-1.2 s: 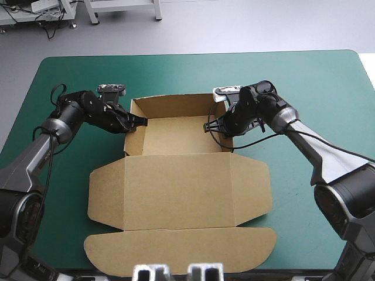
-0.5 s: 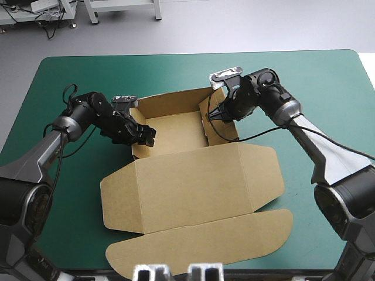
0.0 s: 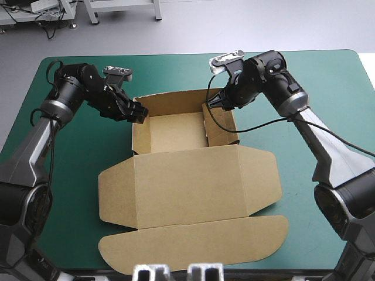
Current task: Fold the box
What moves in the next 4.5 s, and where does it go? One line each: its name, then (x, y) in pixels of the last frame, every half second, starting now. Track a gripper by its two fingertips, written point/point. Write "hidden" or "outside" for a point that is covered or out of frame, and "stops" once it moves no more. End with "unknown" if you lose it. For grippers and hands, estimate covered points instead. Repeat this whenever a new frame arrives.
brown cardboard box: (189, 183) (189, 183) (225, 174) (269, 163) (309, 153) stops
left gripper: (146, 111)/(142, 121) (107, 86)/(115, 100) (90, 127)/(101, 150) (78, 180)/(90, 214) (66, 230)/(79, 273) (66, 230)/(79, 273) (69, 226)/(82, 268) (80, 225)/(91, 267) (85, 226)/(95, 267) (87, 226)/(97, 267)
right gripper: (208, 104)/(225, 108) (214, 101)/(229, 108) (257, 96)/(272, 107) (307, 91)/(323, 105) (354, 86)/(369, 104) (348, 83)/(357, 99) (328, 68)/(347, 74) (309, 171)/(329, 162) (301, 223)/(322, 206) (299, 241)/(320, 221)

